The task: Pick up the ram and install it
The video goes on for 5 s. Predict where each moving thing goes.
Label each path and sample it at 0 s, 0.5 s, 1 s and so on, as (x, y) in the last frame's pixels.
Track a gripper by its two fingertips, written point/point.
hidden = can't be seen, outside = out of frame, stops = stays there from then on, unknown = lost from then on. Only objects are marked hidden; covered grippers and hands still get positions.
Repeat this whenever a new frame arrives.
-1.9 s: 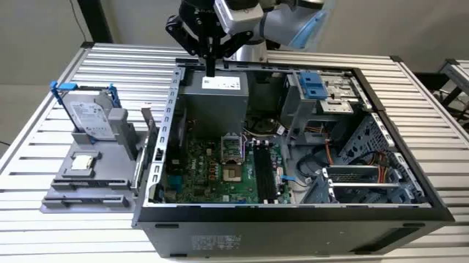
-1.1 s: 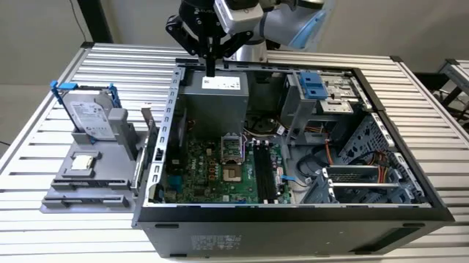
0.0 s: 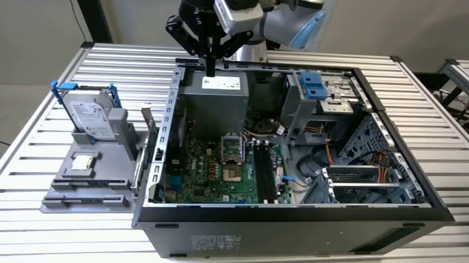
gripper: (211, 74)/(211, 74) (209, 74)/(209, 74) (205, 74)/(205, 74) (201, 74)/(201, 74) (197, 73)/(197, 73) (191, 73)/(191, 73) (186, 73)/(186, 73) (181, 73)/(181, 73) (174, 73)/(174, 73) (166, 72)/(166, 72) (159, 72)/(159, 72)

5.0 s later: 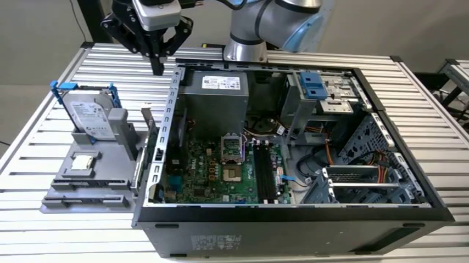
gripper: (159, 72)/(159, 72) (150, 72)/(150, 72) (141, 72)/(141, 72) (132, 71)/(132, 71) (123, 71)/(123, 71) (114, 71)/(114, 71) (104, 71)/(104, 71) (95, 70)/(95, 70) (85, 70)/(85, 70) (76, 70)/(76, 70) (68, 69)/(68, 69)

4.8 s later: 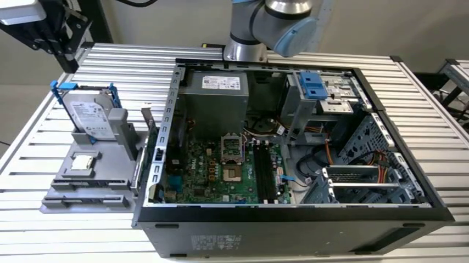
gripper: (70, 69)/(70, 69) (65, 69)/(65, 69) (64, 69)/(64, 69) (63, 70)/(63, 70) (61, 73)/(61, 73) (60, 76)/(60, 76) (57, 78)/(57, 78) (55, 81)/(55, 81) (53, 84)/(53, 84) (51, 88)/(51, 88) (49, 91)/(49, 91)

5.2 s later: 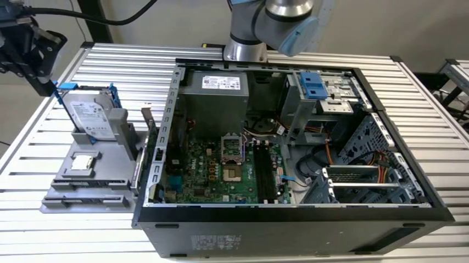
gripper: (48, 93)/(48, 93) (45, 97)/(45, 97) (42, 102)/(42, 102) (38, 107)/(38, 107) (35, 112)/(35, 112) (33, 115)/(33, 115) stops

